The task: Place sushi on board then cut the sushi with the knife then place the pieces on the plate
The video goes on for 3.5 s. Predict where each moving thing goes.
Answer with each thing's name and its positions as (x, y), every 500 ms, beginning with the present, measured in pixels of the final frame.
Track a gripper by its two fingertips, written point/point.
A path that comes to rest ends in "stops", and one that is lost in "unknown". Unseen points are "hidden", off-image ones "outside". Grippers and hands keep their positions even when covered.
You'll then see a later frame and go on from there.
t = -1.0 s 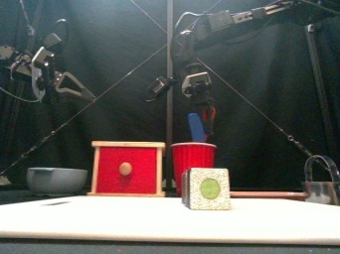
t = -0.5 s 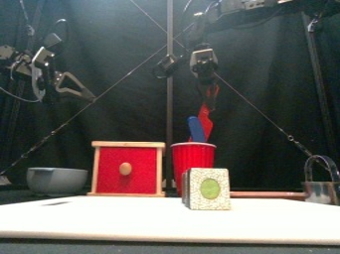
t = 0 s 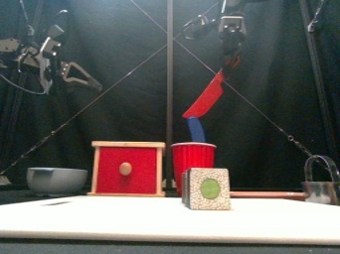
red plastic knife: (210, 93) (219, 71) (221, 66) (215, 86) (212, 99) (207, 108) (205, 114) (205, 117)
left gripper: (102, 88)/(100, 91) (107, 62)/(105, 64) (102, 52)/(97, 62) (109, 57)/(111, 75) (130, 80)/(133, 98) (150, 104)/(148, 119) (161, 116)/(155, 130) (164, 120)/(159, 133)
right gripper: (227, 79)/(224, 77) (245, 65)/(241, 63) (254, 67)/(250, 65) (252, 86)/(248, 84) (250, 97)/(246, 95) (246, 105)/(242, 103) (244, 110)/(240, 108) (243, 111)/(240, 109)

